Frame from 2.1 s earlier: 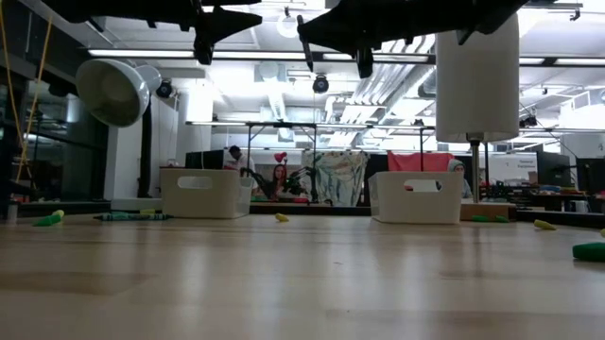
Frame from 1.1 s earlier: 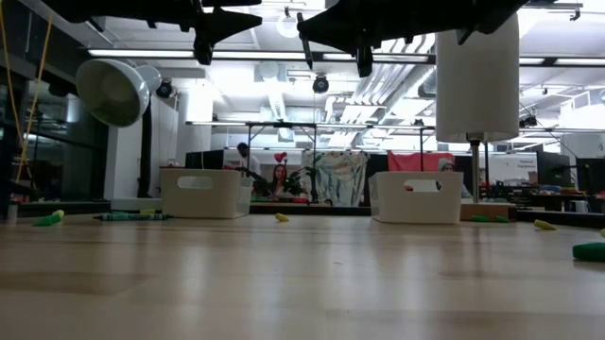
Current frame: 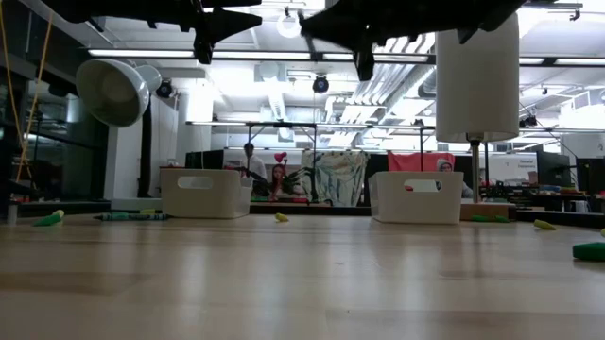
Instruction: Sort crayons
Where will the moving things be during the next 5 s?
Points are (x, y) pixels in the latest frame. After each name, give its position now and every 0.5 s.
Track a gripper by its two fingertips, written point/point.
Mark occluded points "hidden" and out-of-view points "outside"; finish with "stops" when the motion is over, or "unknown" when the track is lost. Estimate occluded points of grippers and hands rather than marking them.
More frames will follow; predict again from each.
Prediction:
dark crayon: (307, 38) (570, 45) hidden hidden hidden hidden hidden hidden hidden hidden hidden
robot's left gripper: (262, 20)/(262, 3) (262, 20)/(262, 3) (262, 20)/(263, 2) (262, 20)/(263, 3) (262, 20)/(263, 2) (262, 19)/(262, 2) outside outside outside (148, 150)/(155, 145) (112, 196)/(119, 198)
robot's right gripper: (302, 30)/(302, 30) outside outside outside outside outside outside/(441, 15) outside outside outside outside/(296, 6)

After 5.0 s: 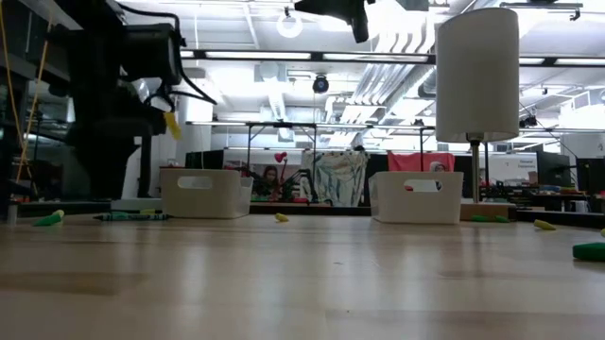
green crayon: (130, 217) (130, 217) (132, 217) (135, 217) (139, 212) (151, 187) hidden hidden hidden hidden hidden
robot's left gripper: (112, 196)/(119, 198) (115, 212)/(119, 216) (120, 211)/(125, 215) (120, 221)/(124, 224) (120, 224)/(120, 224) (167, 159)/(167, 159) (251, 7)/(251, 7) outside outside outside outside
robot's right gripper: outside/(296, 6) outside/(297, 10) outside/(298, 13) outside/(299, 18) outside/(300, 18) outside/(299, 17) outside outside outside outside outside

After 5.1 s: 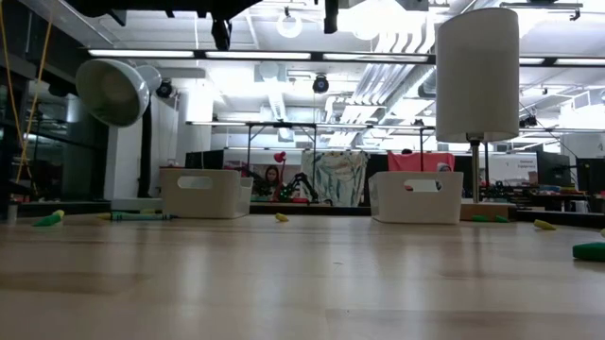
robot's left gripper: outside outside outside (267, 22)/(268, 15) (222, 58)/(224, 46) (222, 68)/(224, 55) stops
robot's right gripper: outside outside outside outside (340, 11)/(340, 11) (524, 16)/(524, 16) outside outside outside outside outside

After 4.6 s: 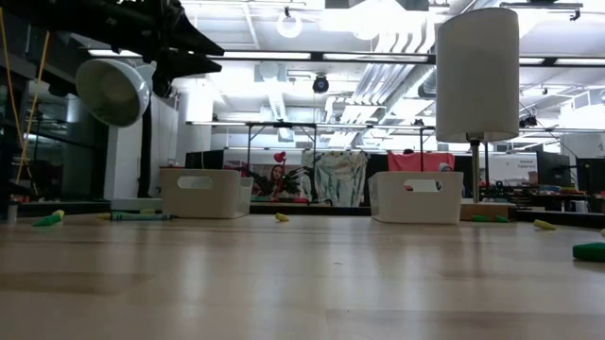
robot's left gripper: (222, 68)/(224, 55) (222, 68)/(224, 55) (222, 65)/(224, 52) (227, 44)/(227, 28) (227, 27)/(226, 13) (227, 22)/(226, 10) (132, 175)/(138, 173) (125, 207)/(129, 211) (134, 211)/(139, 213) stops
robot's right gripper: outside outside outside (305, 1)/(314, 28) outside outside/(250, 3) (291, 29)/(295, 48) (293, 38)/(298, 56) stops

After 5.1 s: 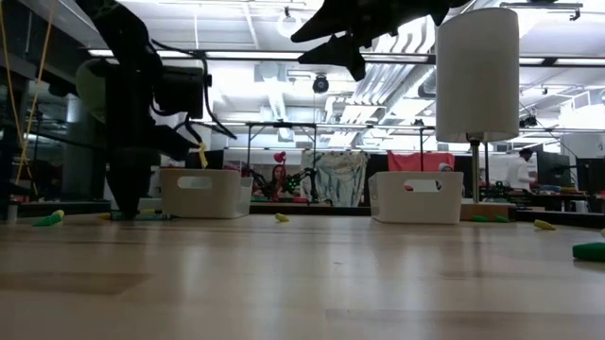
green crayon: (144, 216) (145, 217) (192, 140) (253, 42) (287, 7) (289, 7) (329, 29) (385, 51) hidden hidden hidden
robot's left gripper: (130, 214)/(132, 217) (118, 225)/(119, 226) (160, 176)/(160, 176) (251, 53)/(251, 53) (289, 19)/(289, 19) (292, 21)/(292, 21) (281, 35)/(282, 28) (236, 48)/(238, 34) (231, 59)/(234, 45) stops
robot's right gripper: (294, 42)/(300, 60) (294, 41)/(299, 60) (330, 21)/(332, 44) (298, 7)/(302, 31) outside/(286, 2) outside/(285, 2) (295, 0)/(296, 1) (363, 52)/(363, 52) outside outside outside

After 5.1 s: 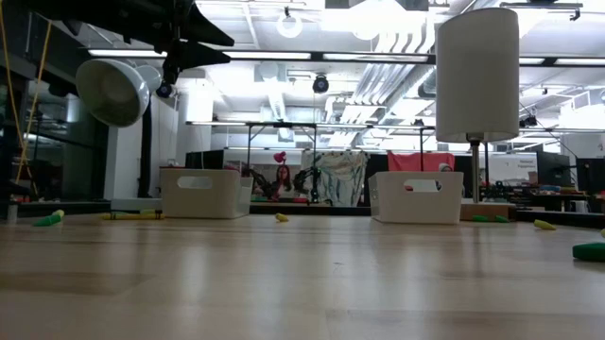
yellow crayon: (131, 216) (131, 216) (131, 216) (131, 216) (131, 216) (131, 216) (131, 216) (131, 216) (131, 216) (133, 219) (184, 128)
robot's left gripper: (231, 59)/(234, 46) (231, 59)/(234, 46) (230, 61)/(234, 48) (224, 39)/(225, 23) (223, 22)/(221, 4) (220, 24)/(219, 15) (152, 115)/(159, 110) (139, 193)/(144, 193) (134, 216)/(136, 220) (127, 220)/(128, 220) (190, 176)/(190, 176)
robot's right gripper: outside outside outside (395, 58)/(406, 88) outside/(289, 19) (281, 7)/(286, 30) (284, 22)/(292, 41) (289, 37)/(298, 55) (290, 39)/(300, 58) (291, 39)/(300, 58) (302, 45)/(309, 65)

